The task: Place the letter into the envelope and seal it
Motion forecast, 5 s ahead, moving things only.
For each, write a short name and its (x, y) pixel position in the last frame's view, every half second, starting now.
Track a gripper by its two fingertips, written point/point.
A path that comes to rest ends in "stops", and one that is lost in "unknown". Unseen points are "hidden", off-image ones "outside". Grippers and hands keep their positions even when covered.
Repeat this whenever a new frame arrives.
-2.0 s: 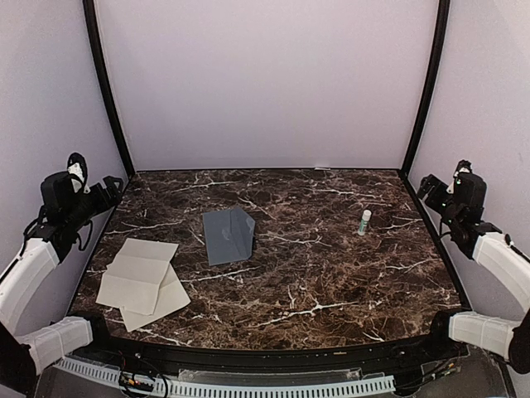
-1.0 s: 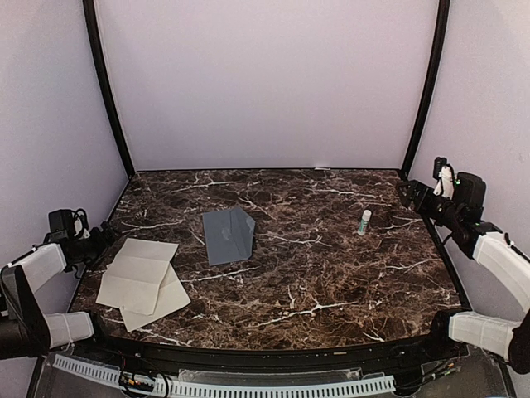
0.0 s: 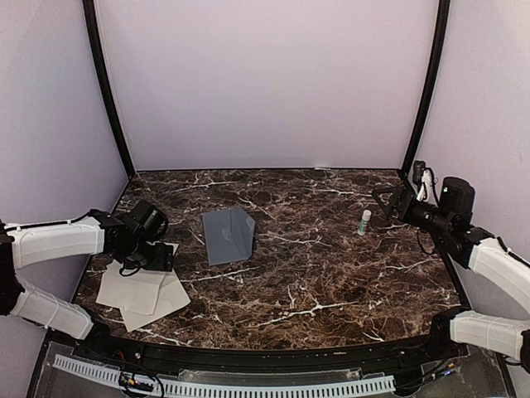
cream creased letter: (138, 274) (138, 274) (137, 276) (135, 275) (133, 274) (130, 273) (129, 270) (152, 266) stops
robot's left gripper: (143, 262)/(171, 262) (144, 271)/(170, 275) (144, 278)/(164, 283) (142, 276)/(159, 281) (145, 279)/(155, 282) (147, 274)/(149, 275) (150, 267)/(150, 267) (167, 216)/(168, 216) (156, 242)/(182, 241) (127, 262)/(145, 242) (121, 275)/(134, 254)
robot's right gripper: (373, 192)/(391, 200) (372, 196)/(391, 203) (373, 197)/(392, 203) (375, 194)/(394, 199) (376, 194)/(396, 198) (381, 191)/(401, 195) (384, 191)/(405, 195) (385, 188)/(406, 193) (383, 195)/(403, 201) (380, 202)/(400, 208) (381, 201)/(401, 207)

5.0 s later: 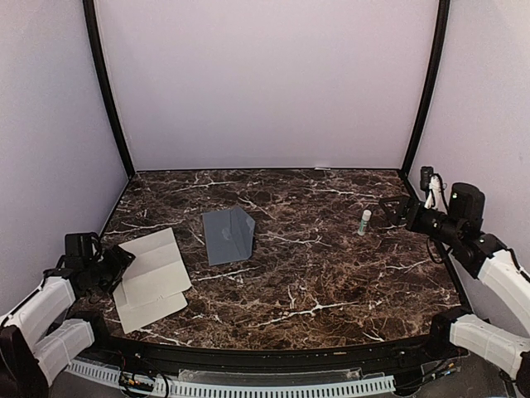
cream creased letter: (153, 266) (156, 265) (159, 264) (164, 262) (163, 256) (179, 240) (216, 217) (264, 228) (279, 237) (284, 239) (288, 239)
robot's left gripper: (121, 276)/(133, 255) (122, 282)/(133, 261) (133, 278)/(139, 266) (138, 271)/(139, 267) (138, 260)/(138, 260) (146, 210)/(146, 210) (195, 188)/(195, 188) (255, 200)/(255, 200) (271, 205)/(271, 205) (276, 204)/(276, 204) (276, 207)/(276, 207)
robot's right gripper: (380, 201)/(400, 207) (377, 202)/(397, 208) (375, 203)/(394, 209) (375, 201)/(395, 205) (376, 199)/(397, 204) (375, 194)/(395, 199) (371, 172)/(385, 171) (334, 181)/(339, 174) (312, 209)/(312, 203) (307, 215)/(306, 209) (312, 210)/(309, 207)

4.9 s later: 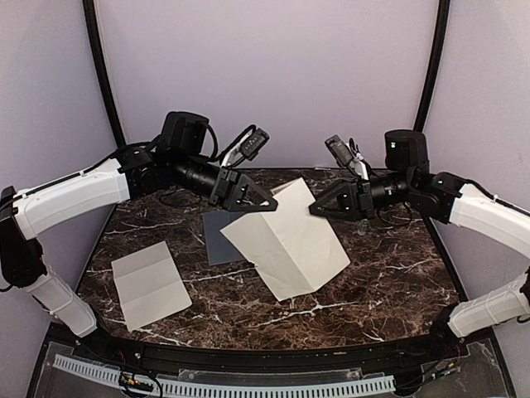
cream creased letter: (287, 239) (295, 238) (298, 242) (301, 244) (296, 239) (292, 234) (282, 228) (273, 230) (268, 251) (268, 257) (270, 259)
robot's left gripper: (276, 207)/(276, 207) (279, 205)/(278, 206) (275, 191)/(280, 197) (300, 207)/(303, 212) (302, 210)/(302, 210) (289, 196)/(289, 196) (276, 193)/(276, 193) (261, 197)/(261, 197) (257, 221)/(257, 221) (262, 233)/(262, 233) (266, 230)/(261, 238)
robot's right gripper: (310, 211)/(308, 208) (310, 210)/(310, 210) (311, 215)/(311, 215) (309, 223)/(309, 223) (309, 226)/(308, 224) (317, 241)/(316, 239) (319, 242)/(318, 237) (319, 246)/(319, 246) (307, 243)/(310, 233) (274, 267)/(277, 257) (272, 256)/(272, 256)

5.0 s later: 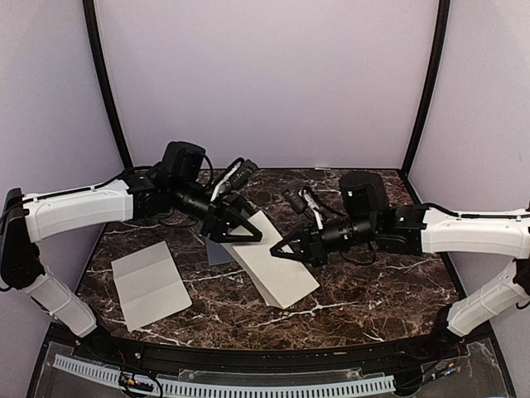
cream creased letter: (270, 260) (286, 223) (270, 210) (262, 210) (261, 208) (261, 210) (262, 211) (265, 210) (270, 208) (275, 205) (284, 196)
robot's left gripper: (266, 227)/(260, 238) (232, 180)/(242, 201) (253, 202)/(254, 217) (255, 206)/(253, 218) (254, 210)/(252, 215) (253, 210)/(253, 210) (253, 211)/(252, 211) (250, 221)/(249, 221) (250, 222)/(249, 222) (256, 220)/(249, 230) (259, 227)/(255, 235)
robot's right gripper: (272, 252)/(272, 252) (288, 215)/(289, 215) (271, 200)/(271, 200) (266, 200)/(266, 199) (266, 199)/(267, 199) (268, 197)/(268, 197) (279, 195)/(296, 187) (264, 224)/(275, 208) (266, 217)/(266, 216) (281, 202)/(281, 201) (286, 196)/(286, 196)

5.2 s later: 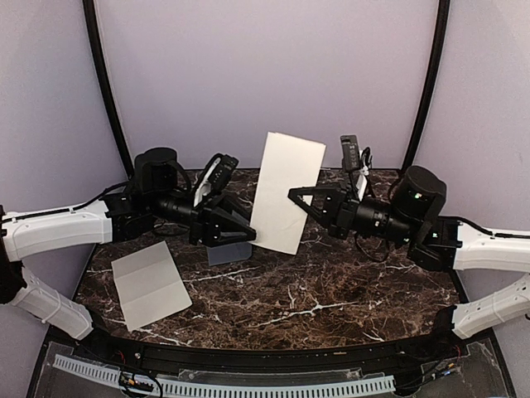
cream creased letter: (287, 192) (291, 187) (286, 197) (274, 218) (262, 238) (260, 243) (260, 243) (274, 221) (298, 213) (315, 220) (324, 227)
robot's left gripper: (260, 227)/(255, 236) (258, 233)/(258, 233) (263, 225)/(254, 242) (252, 208)/(247, 218) (249, 204)/(244, 212) (244, 204)/(243, 204) (241, 202)/(241, 202) (244, 187)/(236, 209) (224, 172)/(242, 188) (225, 192)/(247, 196) (214, 200)/(235, 199)
robot's right gripper: (290, 192)/(291, 192) (295, 187)/(295, 187) (291, 196)/(291, 196) (266, 236)/(267, 236) (264, 240)/(264, 240) (264, 242)/(265, 242) (265, 242)/(265, 242) (278, 220)/(279, 220) (303, 210)/(303, 210) (320, 212)/(320, 212) (327, 224)/(328, 224)

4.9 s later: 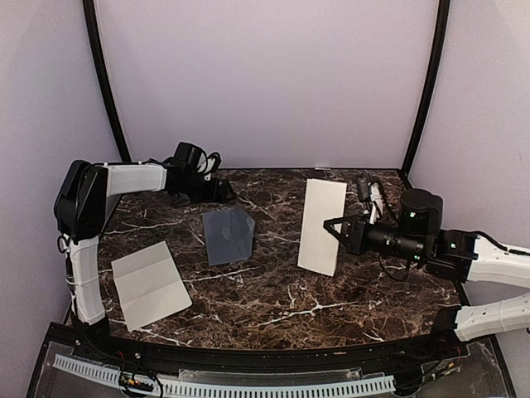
cream creased letter: (322, 226) (328, 227) (328, 229) (328, 232) (329, 233) (326, 239) (302, 251) (282, 264) (276, 273) (275, 278) (276, 279)
blue-grey envelope: (229, 236) (229, 236) (230, 239) (235, 252) (245, 276) (251, 286) stops
robot's left gripper: (215, 198)/(236, 198) (212, 209)/(233, 210) (215, 211)/(235, 212) (223, 222)/(241, 225) (229, 249)/(247, 253) (214, 236)/(230, 231) (206, 269)/(219, 262) (214, 280)/(226, 275) (216, 287)/(227, 282) (226, 291)/(235, 286) (228, 291)/(237, 287)
robot's right gripper: (326, 222)/(326, 222) (332, 223)/(332, 223) (332, 226)/(332, 226) (332, 227)/(332, 227) (332, 228)/(332, 228) (336, 230)/(336, 230) (300, 251)/(300, 251) (281, 260)/(282, 260) (278, 267)/(278, 267) (279, 273)/(279, 273) (282, 276)/(282, 276)

